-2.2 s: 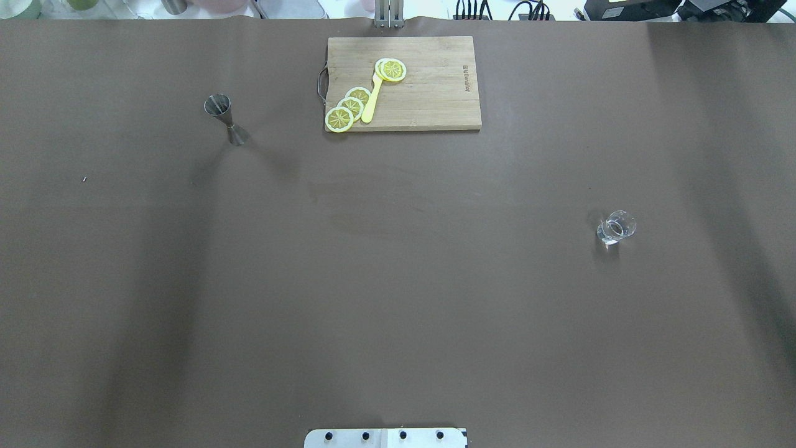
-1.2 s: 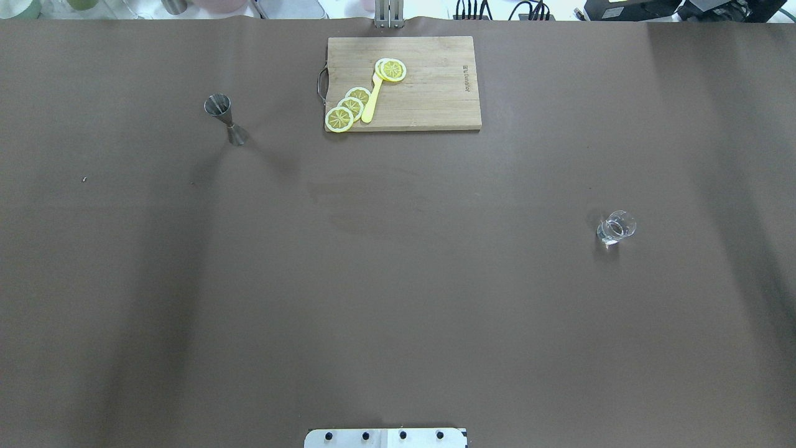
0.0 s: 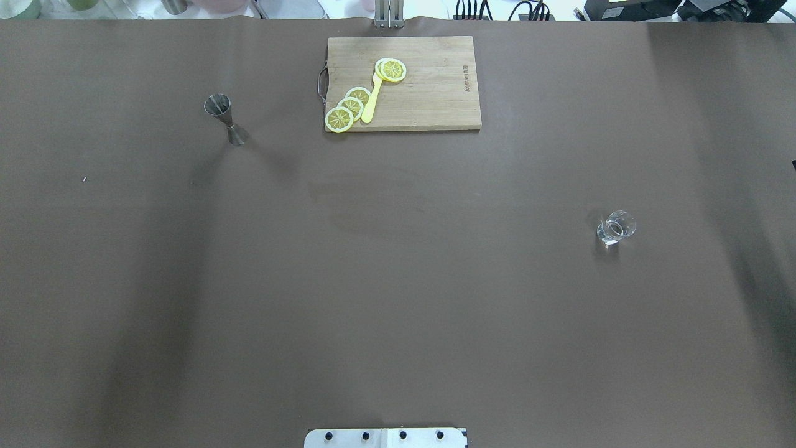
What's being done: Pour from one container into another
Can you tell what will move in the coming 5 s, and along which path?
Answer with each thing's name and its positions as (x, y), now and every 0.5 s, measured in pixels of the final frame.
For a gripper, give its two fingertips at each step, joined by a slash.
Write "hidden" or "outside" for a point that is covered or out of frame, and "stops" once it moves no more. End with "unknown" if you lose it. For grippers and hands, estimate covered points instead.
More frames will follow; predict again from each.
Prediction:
robot's left gripper: outside outside outside outside (14, 105)/(67, 110) (123, 99)/(171, 104) (177, 101)/(223, 103) (181, 100)/(226, 99) (195, 113)/(239, 110) (198, 115)/(240, 113) (200, 120)/(242, 117)
robot's right gripper: (795, 166)/outside (770, 179)/outside (751, 188)/(785, 167) (764, 185)/(789, 151) (746, 175)/(765, 138) (725, 188)/(742, 155) (723, 194)/(741, 164) (688, 205)/(701, 173) (662, 223)/(671, 189) (655, 238)/(658, 201) (646, 243)/(646, 205)

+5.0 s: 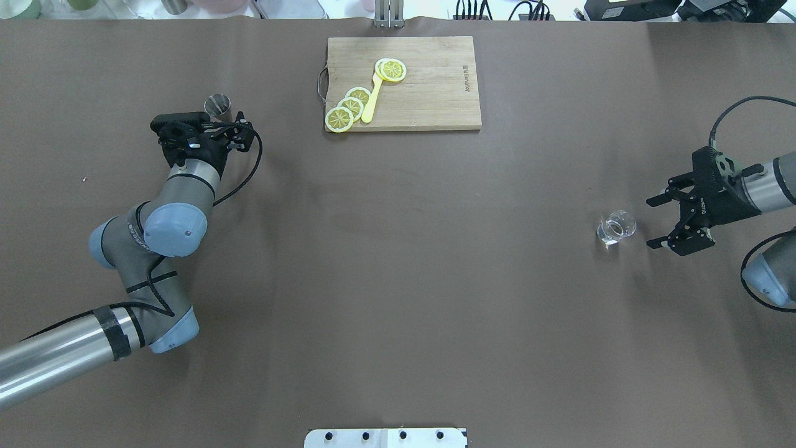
steel double-cone jigger: (225, 119) (225, 119) (225, 119) (225, 119) (225, 119) (225, 119) (225, 119) (225, 118) (226, 114) (236, 109) (266, 109)
robot's left gripper: (200, 120)/(242, 117) (203, 118)/(243, 115) (207, 122)/(247, 120) (211, 124)/(250, 121) (213, 125)/(250, 122) (220, 122)/(246, 119) (220, 122)/(245, 119) (221, 122)/(244, 119) (229, 120)/(238, 119) (239, 114)/(249, 113) (265, 114)/(275, 115)
robot's right gripper: (646, 243)/(646, 205) (648, 247)/(645, 208) (646, 247)/(643, 207) (630, 248)/(626, 208) (621, 247)/(617, 209) (617, 245)/(613, 212) (613, 241)/(611, 218) stops

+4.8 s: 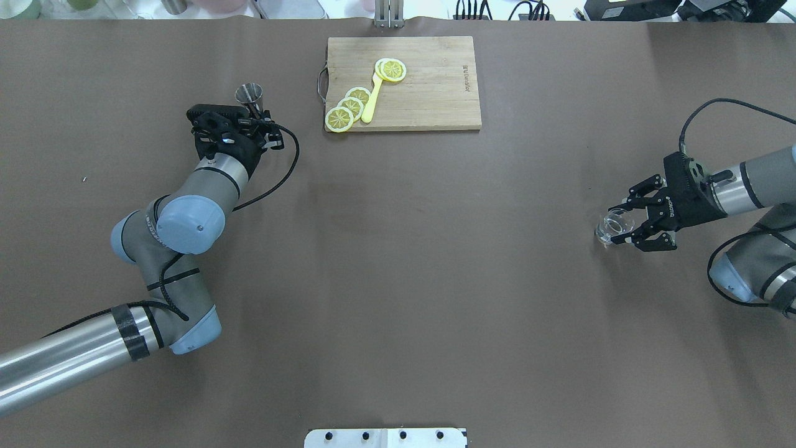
steel double-cone jigger: (255, 108) (284, 111) (322, 128) (348, 144) (371, 164) (395, 185) (416, 185) (442, 176) (458, 171) stops
small clear glass measuring cup: (614, 228) (612, 227) (609, 217) (611, 199) (615, 169) (620, 139) (608, 121) (571, 110) (523, 121) (513, 139) (511, 146)
robot's left gripper: (258, 115)/(268, 115) (283, 116)/(292, 118) (320, 137)/(329, 143) (343, 158)/(348, 167) (356, 200)/(358, 210) (381, 204)/(383, 214) (414, 192)/(416, 202) (435, 184)/(436, 194) (447, 180)/(449, 190) stops
robot's right gripper: (611, 240)/(608, 213) (608, 237)/(606, 216) (601, 231)/(599, 209) (598, 205)/(597, 184) (600, 175)/(599, 154) (612, 153)/(612, 132) (596, 133)/(598, 113) (564, 123)/(568, 103) (518, 130)/(524, 109) (507, 156)/(510, 133) (506, 167)/(506, 142)

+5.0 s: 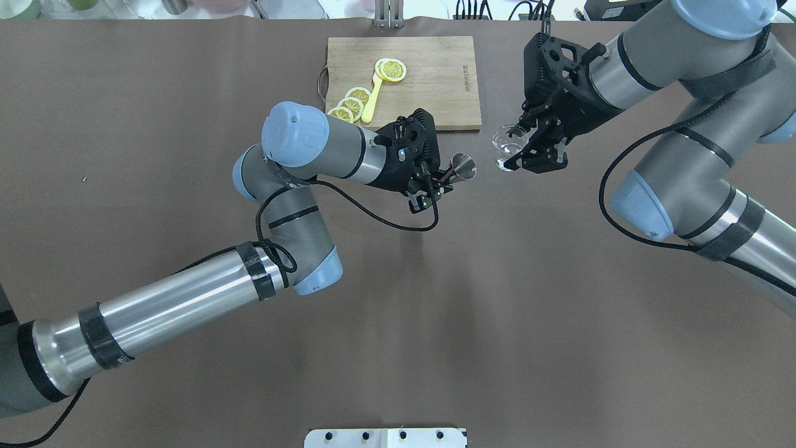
small clear glass measuring cup: (511, 146) (509, 152) (508, 159) (505, 162) (502, 166) (501, 167) (500, 168) (494, 167) stops
robot's right gripper: (506, 166)/(506, 141) (509, 174)/(508, 149) (508, 179)/(507, 154) (508, 182)/(506, 157) (508, 188)/(505, 163) (508, 190)/(505, 165) (508, 189)/(505, 165) (502, 186)/(500, 162) (501, 189)/(499, 165) (503, 190)/(500, 166) (507, 192)/(504, 168)

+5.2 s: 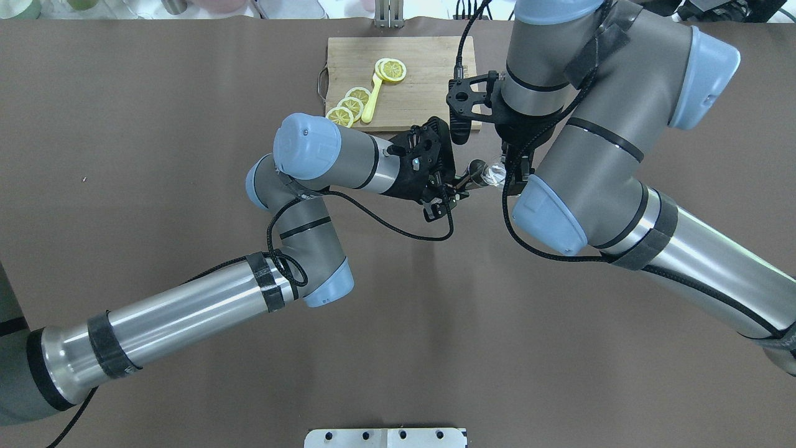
steel double-cone jigger: (473, 175) (474, 178) (475, 179) (476, 181) (477, 183) (469, 181) (436, 164) (379, 138) (313, 121) (232, 135) (177, 163)
small clear glass measuring cup: (494, 174) (496, 173) (501, 173) (516, 170) (536, 158) (572, 156) (627, 157) (677, 156) (691, 164) (697, 166) (686, 165)
robot's left gripper: (464, 185)/(466, 195) (465, 187)/(467, 197) (465, 189)/(467, 199) (465, 190)/(467, 201) (467, 192)/(469, 202) (461, 190)/(462, 201) (431, 172)/(434, 183) (376, 148)/(381, 157) (309, 122)/(317, 129) (240, 133)/(249, 138) (172, 168)/(183, 172)
robot's right gripper: (507, 193)/(504, 169) (510, 193)/(506, 168) (512, 192)/(508, 167) (525, 192)/(520, 167) (539, 177)/(534, 151) (567, 177)/(566, 150) (619, 175)/(624, 151) (661, 170)/(672, 151) (678, 176)/(690, 160) (687, 179)/(700, 164) (671, 172)/(683, 155)

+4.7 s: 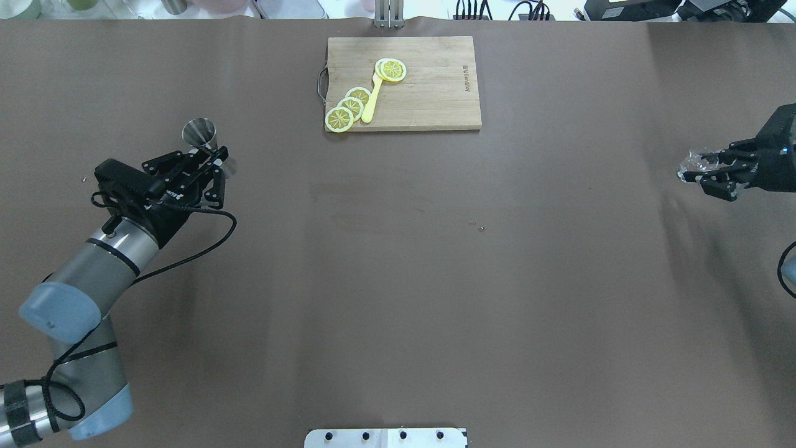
steel double-cone jigger: (208, 144) (159, 174) (137, 193) (118, 212) (108, 228) (107, 233) (109, 237) (111, 240) stops
small clear glass measuring cup: (698, 165) (680, 164) (665, 170) (651, 177) (647, 183) stops
robot's left gripper: (215, 146)/(225, 150) (158, 178)/(170, 182) (137, 199)/(149, 202) (120, 215)/(132, 217) (116, 225)/(128, 226) (116, 229)/(127, 230) (117, 232)/(128, 233) (118, 236)/(129, 237) stops
robot's right gripper: (684, 176)/(697, 160) (661, 174)/(673, 158) (641, 177)/(655, 162) (634, 185)/(647, 171) (636, 190)/(649, 176) (636, 191)/(649, 177) (633, 197)/(649, 178) (640, 202)/(663, 174) (712, 209)/(739, 183) (795, 232)/outside outside

